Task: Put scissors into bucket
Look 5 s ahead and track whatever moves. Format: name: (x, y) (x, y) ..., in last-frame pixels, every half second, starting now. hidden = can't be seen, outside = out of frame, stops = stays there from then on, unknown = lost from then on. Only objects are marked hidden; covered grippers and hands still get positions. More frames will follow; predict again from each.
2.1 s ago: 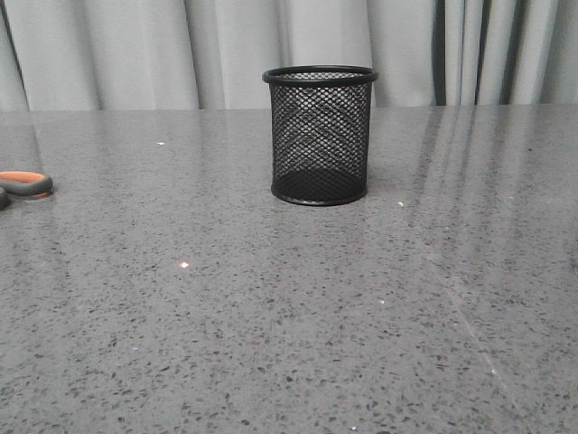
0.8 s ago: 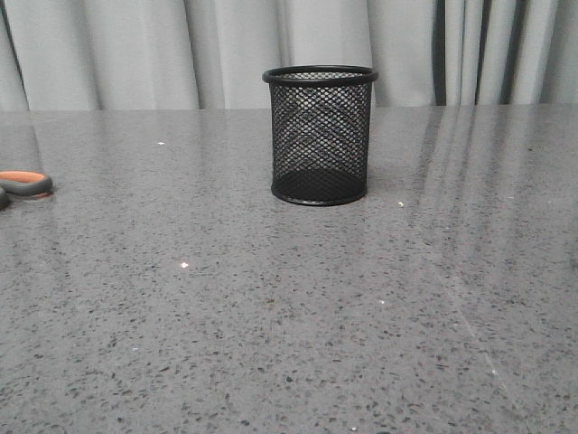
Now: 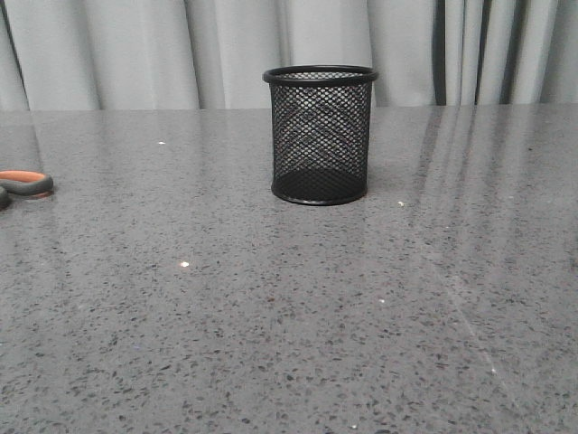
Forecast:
grey and orange scissors: (18, 187) (18, 187) (18, 187) (18, 187) (18, 187) (20, 187) (22, 187) (28, 165) (43, 87) hidden hidden

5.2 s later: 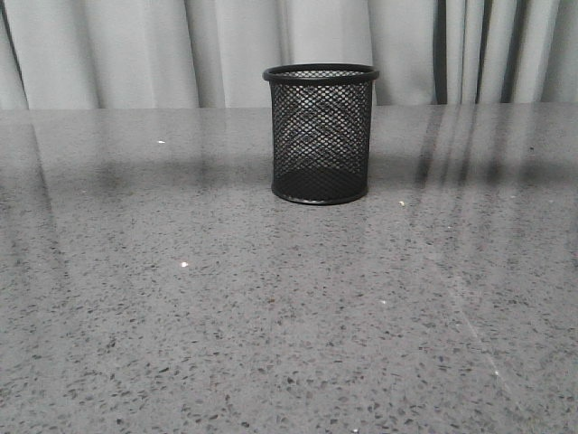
grey and orange scissors: hidden hidden hidden hidden hidden hidden (346, 23) (354, 47) (355, 69) (355, 78) (355, 78)

